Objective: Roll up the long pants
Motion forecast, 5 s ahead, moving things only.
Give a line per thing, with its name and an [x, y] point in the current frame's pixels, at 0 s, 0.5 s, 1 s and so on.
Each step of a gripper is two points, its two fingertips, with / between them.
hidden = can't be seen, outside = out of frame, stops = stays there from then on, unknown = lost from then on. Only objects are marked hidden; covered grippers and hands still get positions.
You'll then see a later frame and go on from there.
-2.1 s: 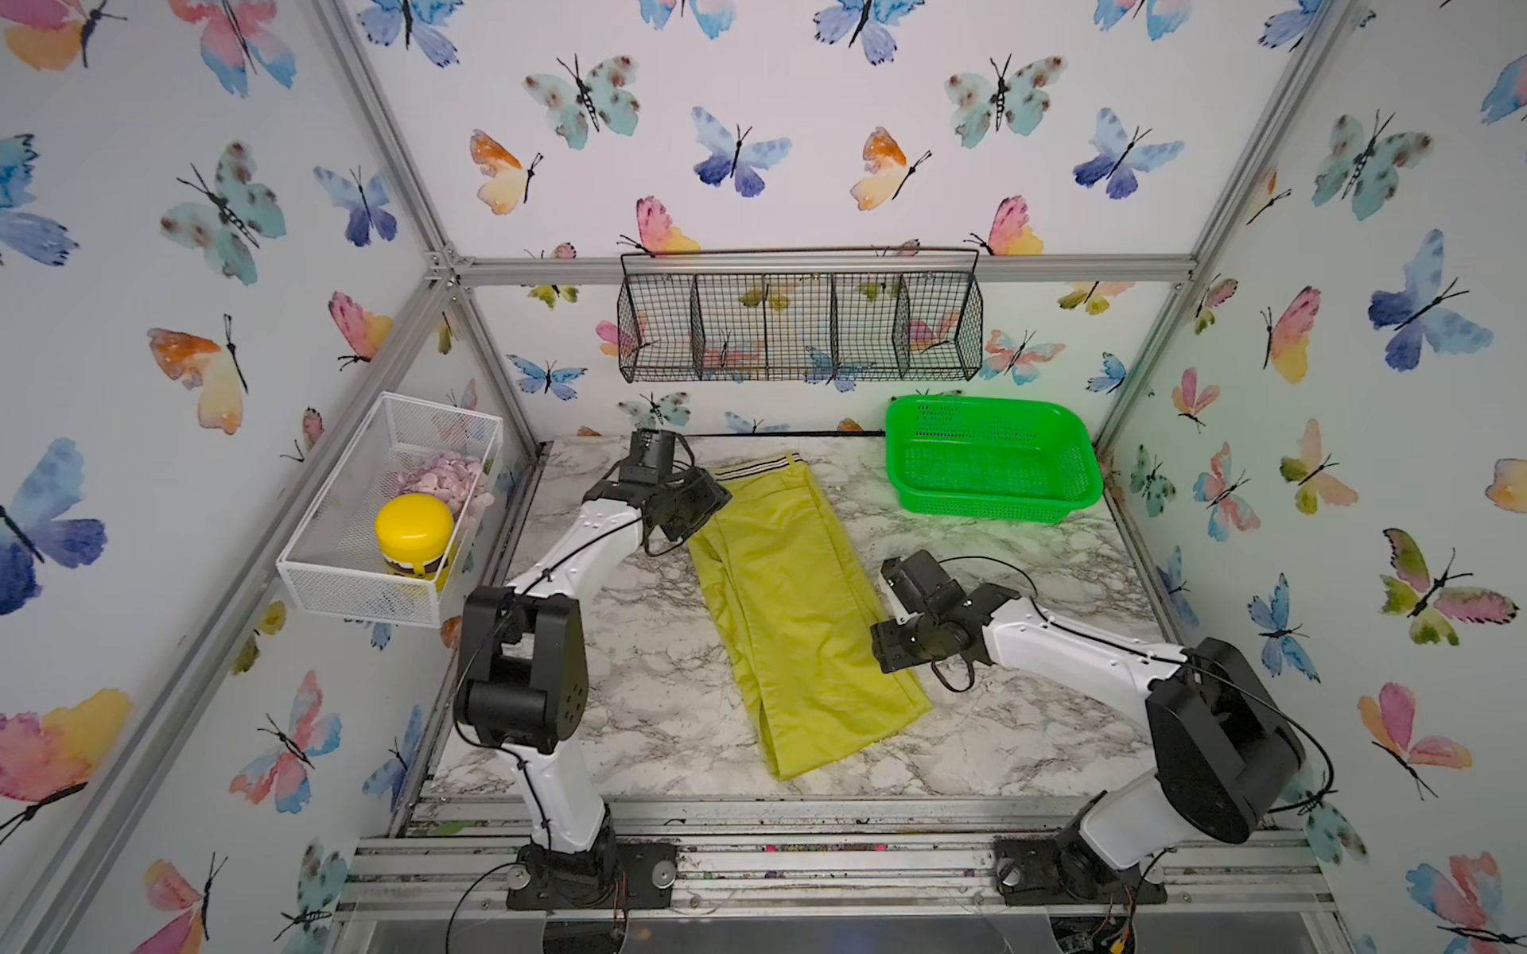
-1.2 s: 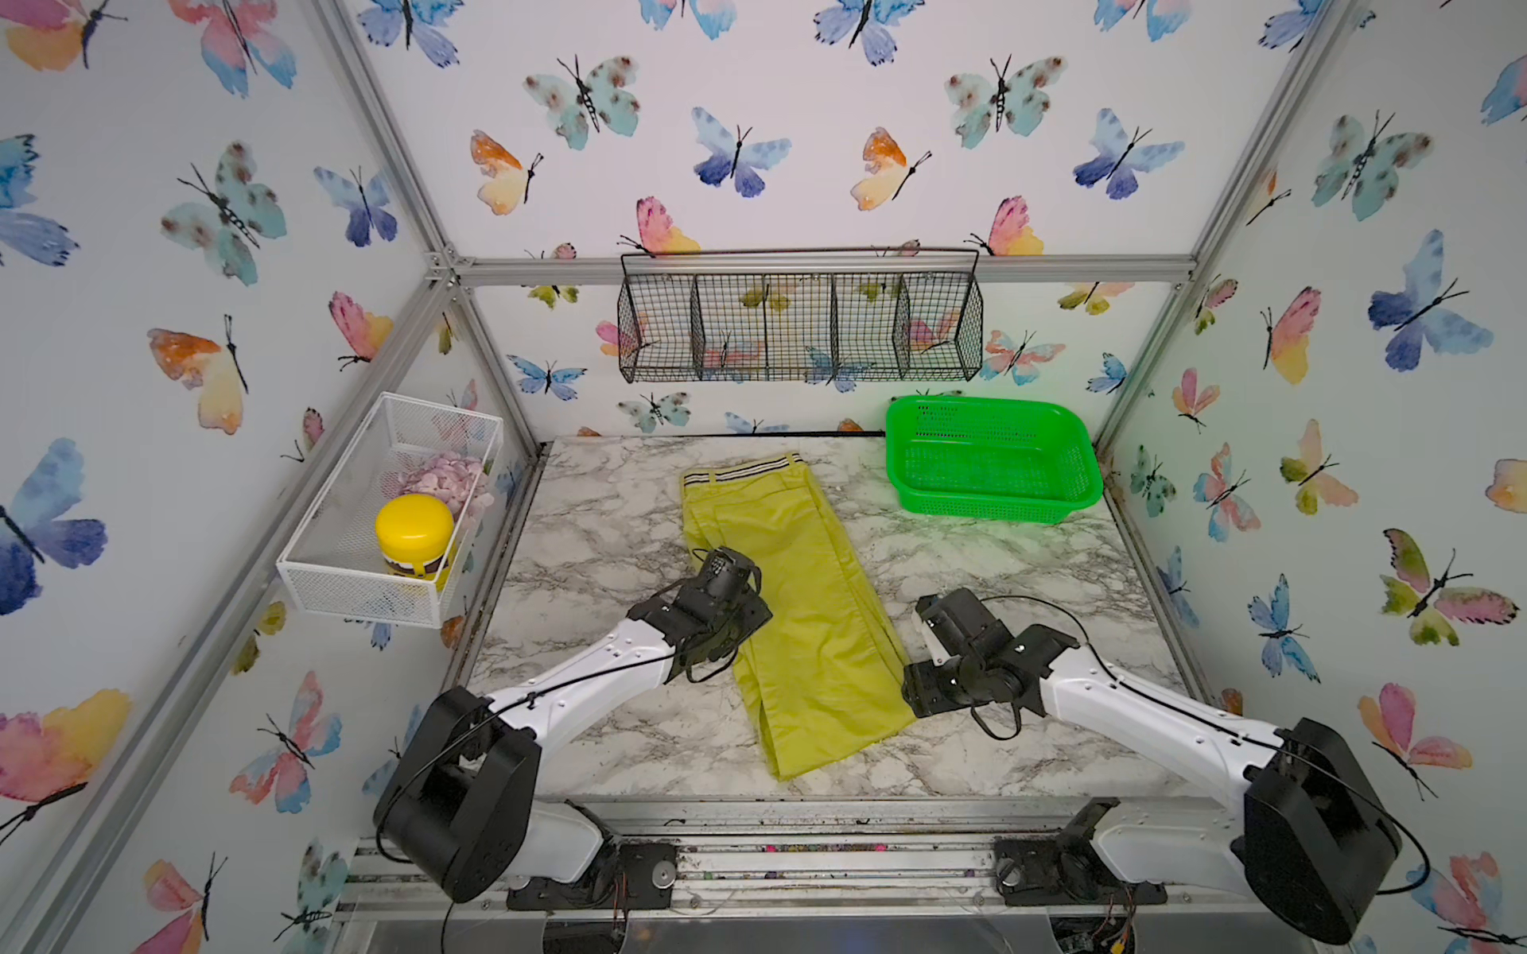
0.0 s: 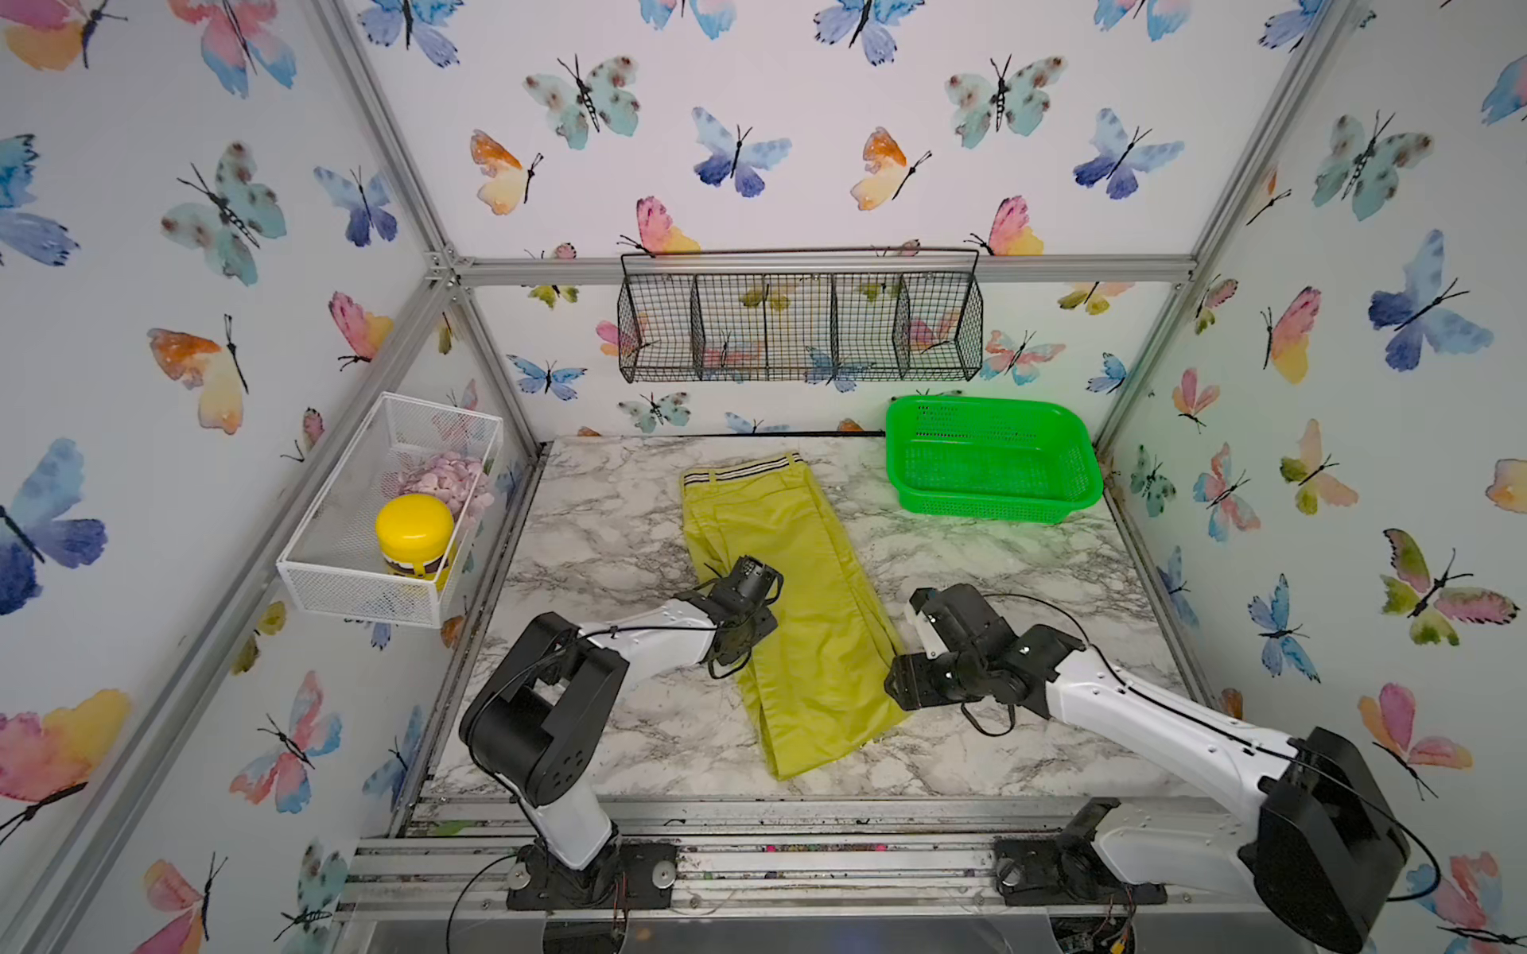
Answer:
left gripper: [775, 622]/[759, 642] [773, 615]/[756, 634] [772, 604]/[755, 623] [781, 585]/[764, 604] [793, 578]/[777, 595] [800, 570]/[783, 586] [805, 562]/[788, 577] [791, 562]/[776, 578] [768, 577]/[756, 597] [771, 601]/[756, 622] [790, 615]/[771, 639]
right gripper: [885, 677]/[902, 708] [849, 667]/[879, 702] [826, 672]/[865, 708] [852, 724]/[885, 752] [867, 707]/[895, 737] [849, 695]/[869, 726] [824, 692]/[845, 718] [812, 708]/[843, 731] [803, 744]/[836, 766] [761, 744]/[782, 766] [747, 742]/[766, 763]

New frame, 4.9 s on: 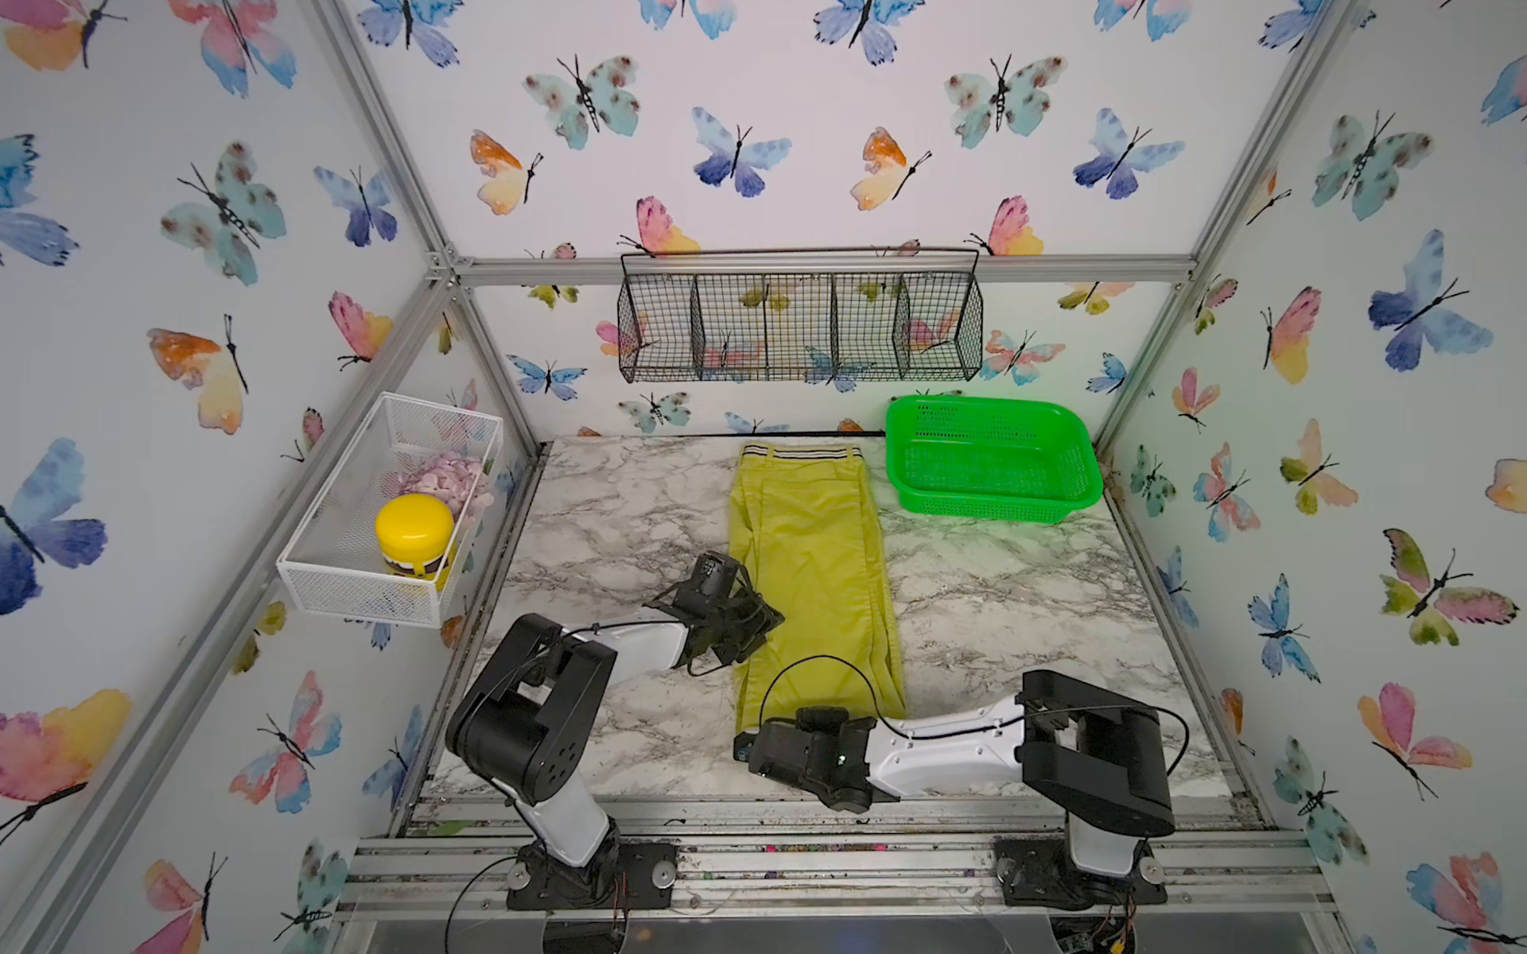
left gripper: [783, 618]/[763, 642] [785, 617]/[766, 639] [781, 619]/[762, 640] [776, 616]/[757, 637] [749, 590]/[731, 612] [718, 581]/[701, 605] [735, 630]/[717, 653] [744, 649]/[725, 671] [747, 648]/[727, 668] [762, 637]/[739, 657] [767, 633]/[743, 655]
right gripper: [749, 744]/[768, 766] [731, 731]/[752, 752] [747, 717]/[772, 736] [769, 700]/[800, 715] [772, 680]/[806, 693] [774, 674]/[810, 689] [777, 679]/[812, 694] [778, 670]/[814, 683] [777, 662]/[813, 675] [795, 652]/[829, 672] [826, 649]/[861, 678]

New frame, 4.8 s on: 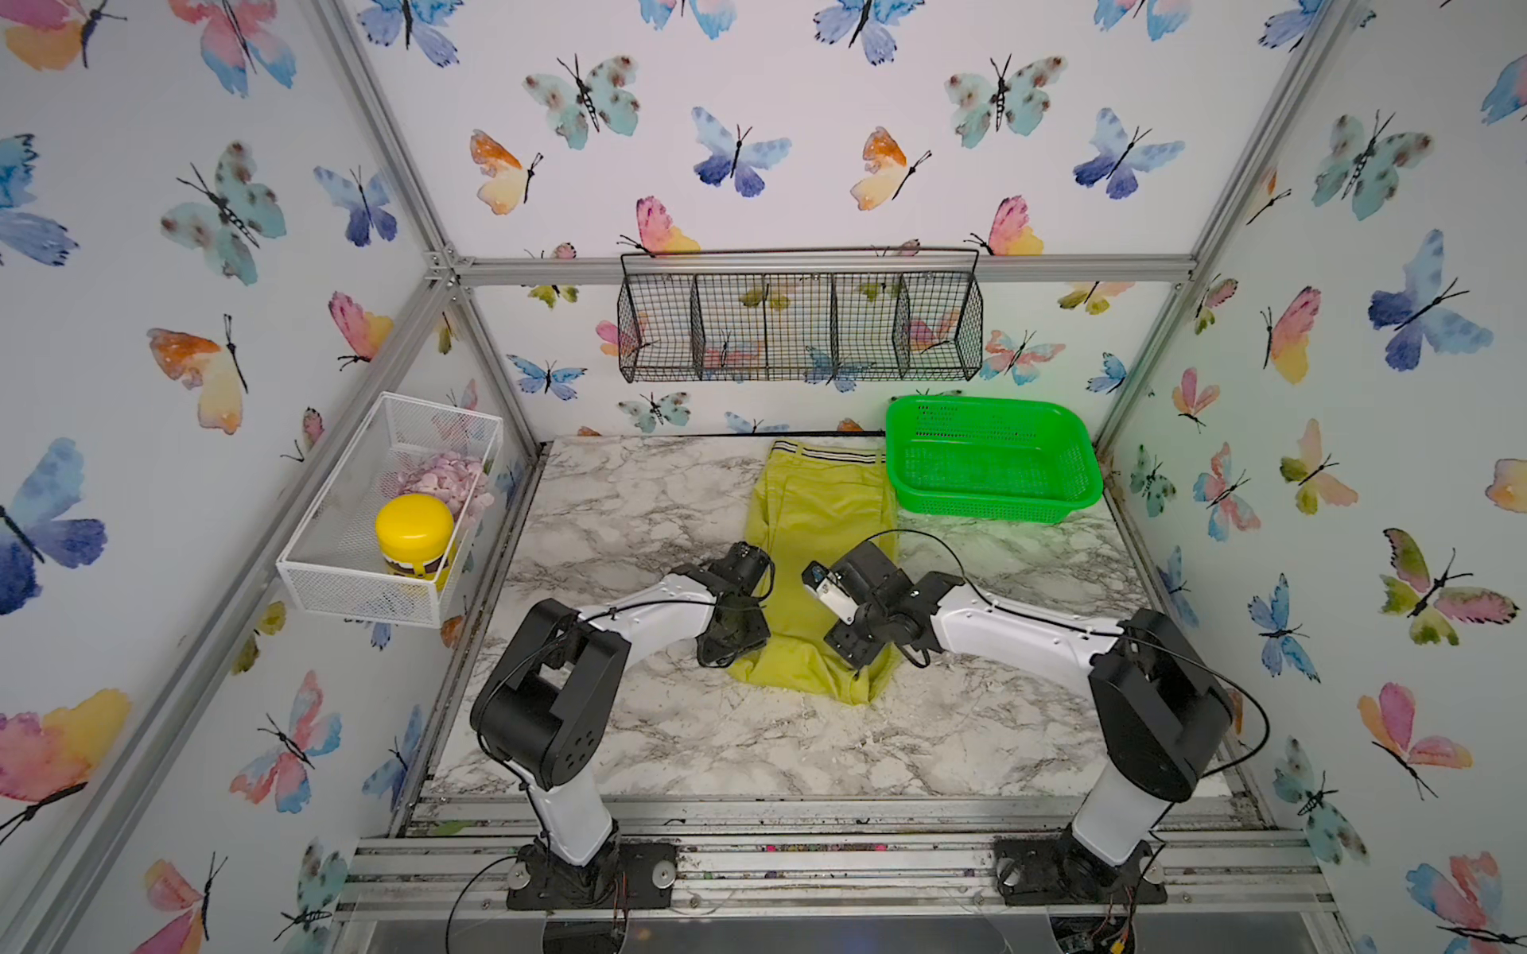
yellow-green long pants: [818, 572] [818, 572] [818, 570] [820, 564] [819, 564] [809, 606] [809, 615] [814, 606] stops
left gripper: [766, 634]/[742, 656] [768, 632]/[744, 653] [766, 630]/[744, 652] [764, 628]/[742, 649] [752, 611]/[732, 632] [733, 553]/[716, 575] [775, 584]/[759, 603] [773, 599]/[756, 615] [732, 621]/[717, 641] [736, 637]/[720, 657] [757, 637]/[740, 655]
right gripper: [825, 639]/[856, 668] [828, 663]/[868, 694] [802, 727]/[837, 748] [785, 707]/[817, 728] [784, 700]/[816, 720] [780, 718]/[818, 732] [787, 713]/[825, 723] [794, 680]/[830, 682] [793, 680]/[830, 682] [791, 680]/[829, 681] [814, 656]/[849, 666]

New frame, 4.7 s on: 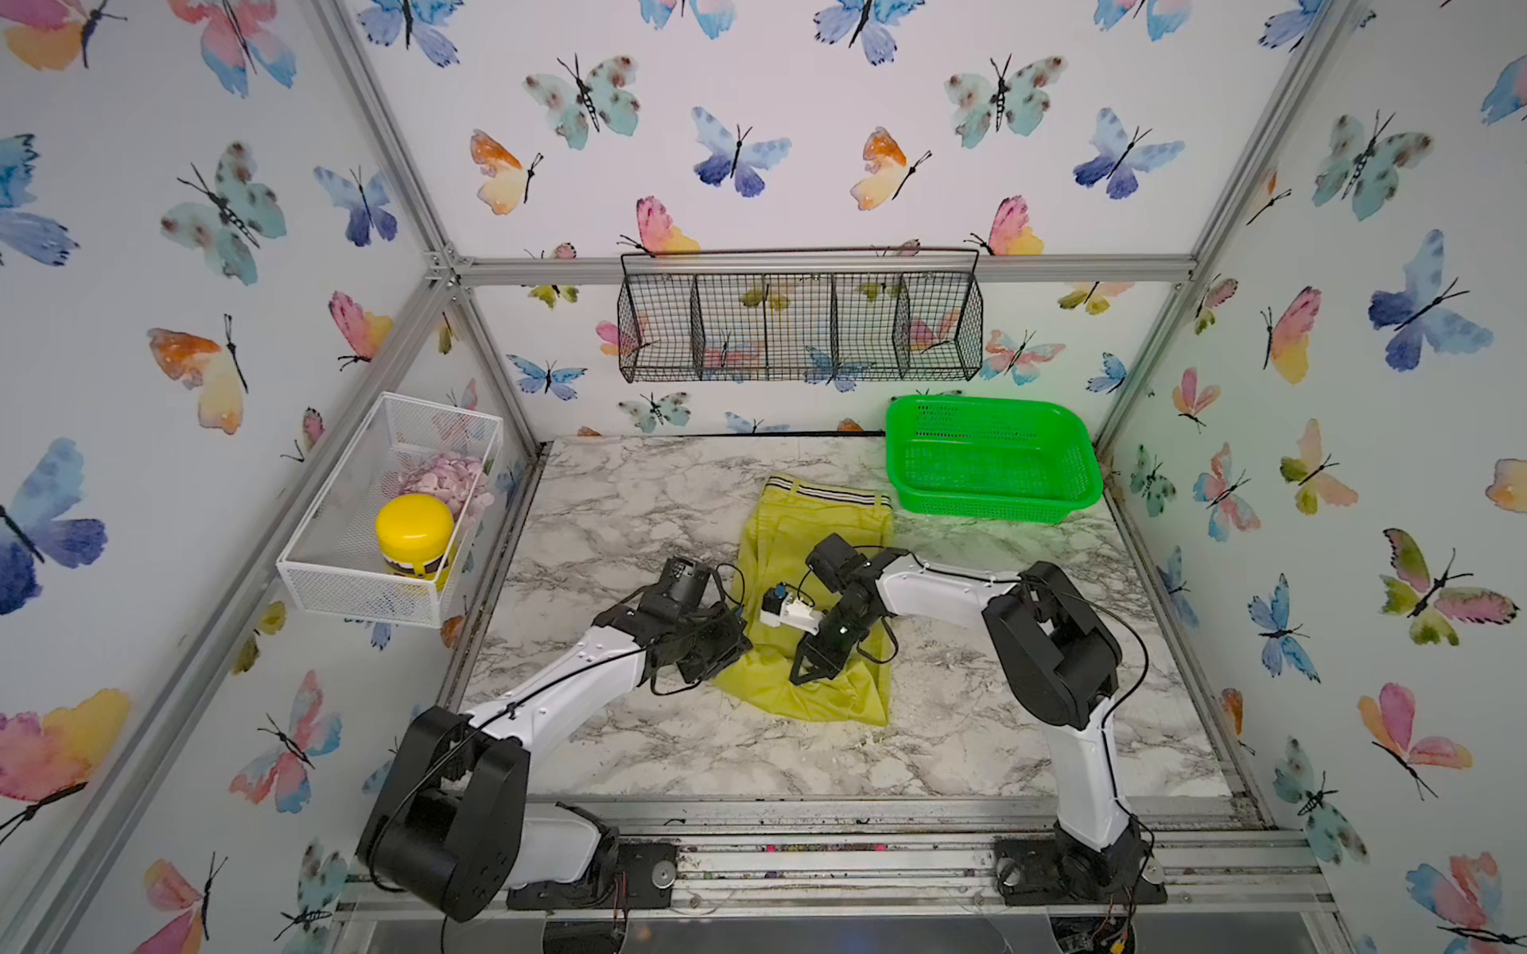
yellow-green long pants: [811, 603] [823, 594] [835, 584] [838, 581] [840, 577] [840, 581] [837, 630] [838, 651] [842, 642] stops
left gripper: [749, 642]/[733, 661] [762, 634]/[746, 651] [775, 627]/[759, 642] [773, 624]/[756, 641] [773, 622]/[756, 639] [766, 619]/[750, 636] [774, 591]/[758, 609] [790, 584]/[776, 602] [789, 600]/[774, 617] [769, 611]/[752, 626] [776, 625]/[760, 641]
right gripper: [790, 680]/[828, 680] [830, 640]/[864, 657] [871, 601]/[900, 634] [786, 677]/[826, 702] [800, 724]/[835, 744] [795, 715]/[830, 736] [795, 741]/[835, 753] [812, 731]/[851, 738] [829, 689]/[866, 692] [839, 680]/[873, 684] [840, 676]/[874, 680]

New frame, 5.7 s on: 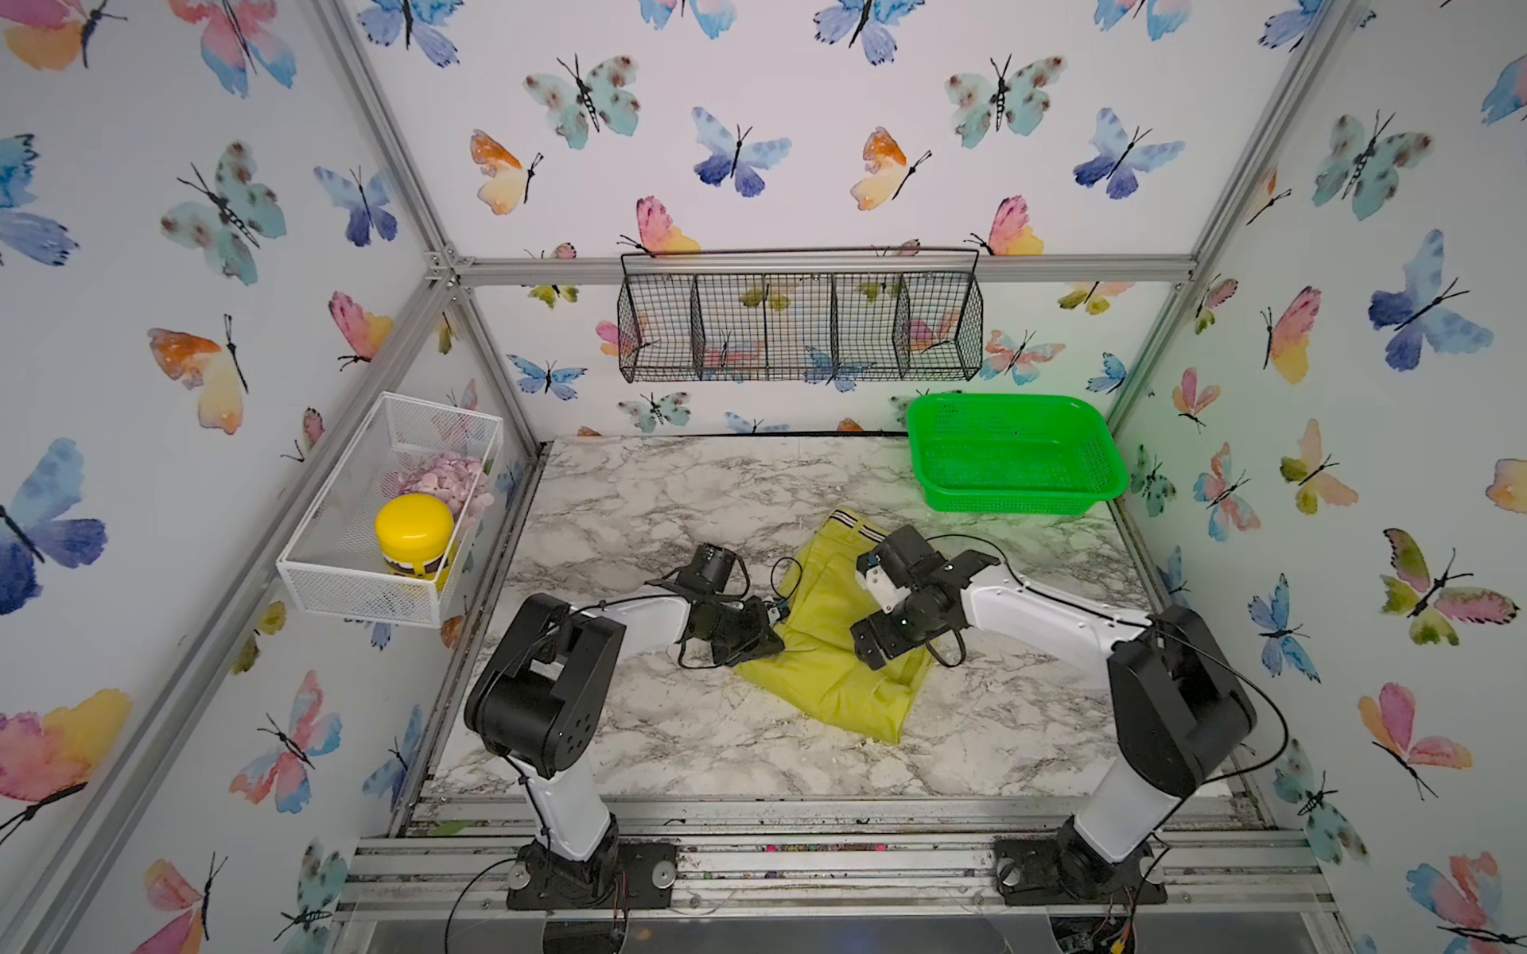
left gripper: [783, 644]/[766, 656] [785, 642]/[768, 654] [784, 641]/[767, 652] [783, 639]/[766, 651] [800, 591]/[783, 605] [822, 595]/[806, 608] [810, 611]/[793, 622] [742, 520]/[730, 534] [806, 634]/[790, 646] [802, 653]/[785, 665] [803, 652]/[786, 664]
right gripper: [854, 646]/[876, 668] [812, 738]/[850, 757] [805, 745]/[845, 765] [806, 732]/[845, 751] [813, 737]/[855, 756] [833, 721]/[878, 730] [850, 700]/[896, 698] [854, 694]/[900, 689] [854, 694]/[900, 687] [854, 694]/[900, 687] [847, 627]/[879, 651]

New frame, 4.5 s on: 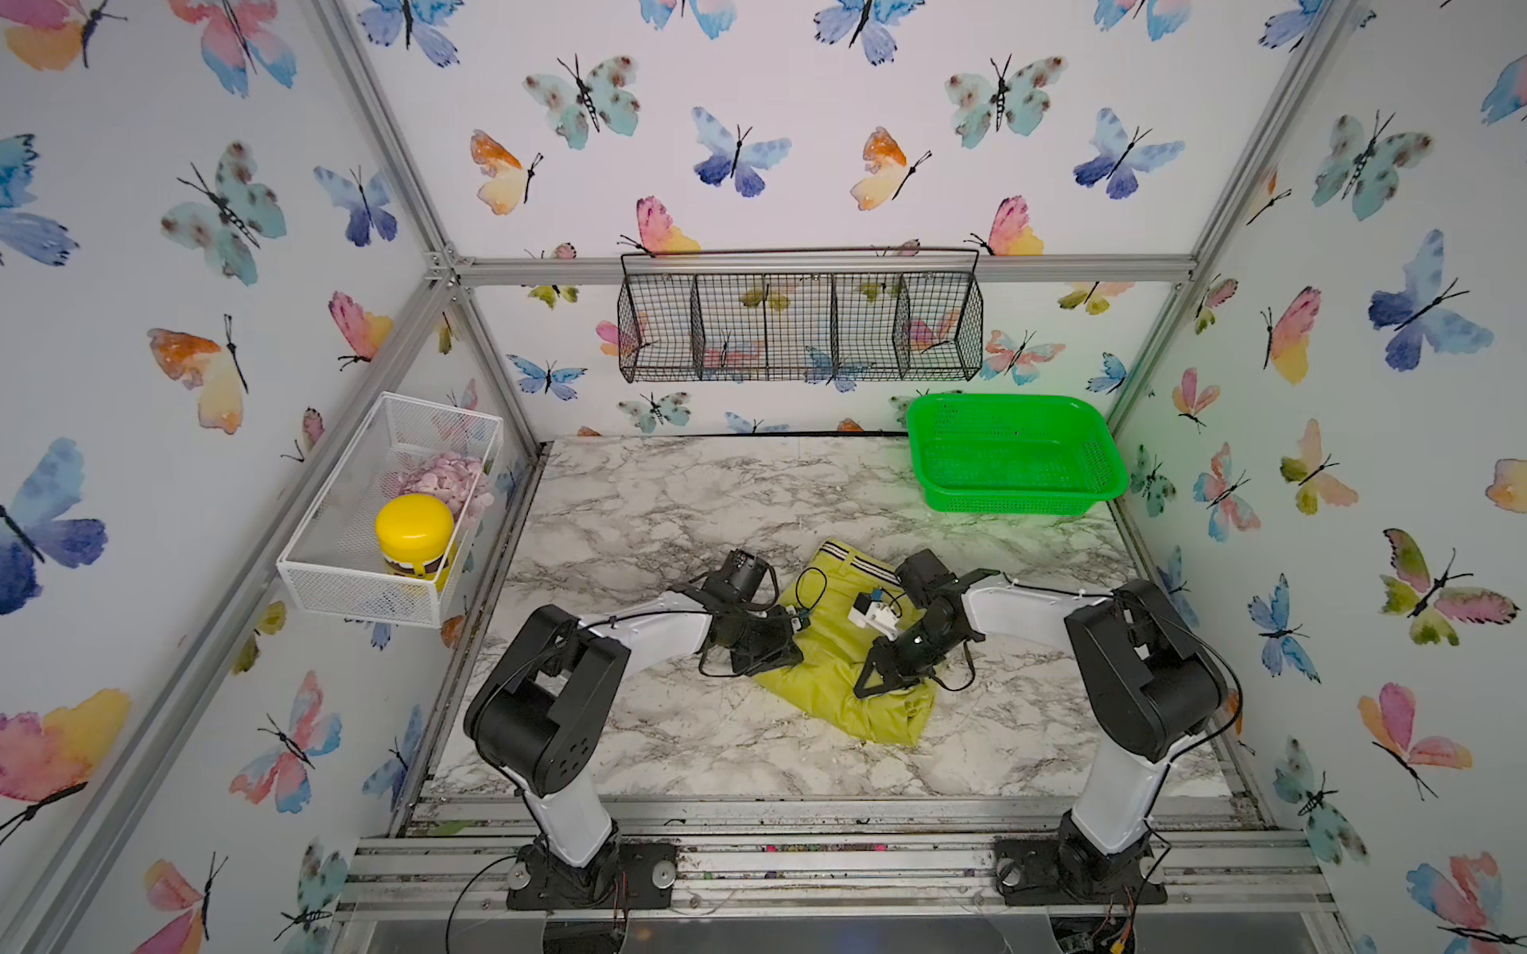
left gripper: [802, 653]/[785, 665] [803, 652]/[786, 664] [804, 651]/[787, 663] [804, 651]/[787, 663] [804, 651]/[787, 663] [804, 649]/[787, 661] [811, 562]/[796, 575] [822, 564]/[806, 577] [829, 614]/[812, 626] [799, 541]/[786, 555] [790, 616]/[776, 628]
right gripper: [854, 694]/[900, 687] [847, 627]/[879, 651] [836, 640]/[863, 676] [815, 725]/[851, 750] [782, 740]/[819, 764] [778, 732]/[811, 758] [802, 722]/[839, 745] [818, 702]/[858, 714] [827, 680]/[867, 681] stops

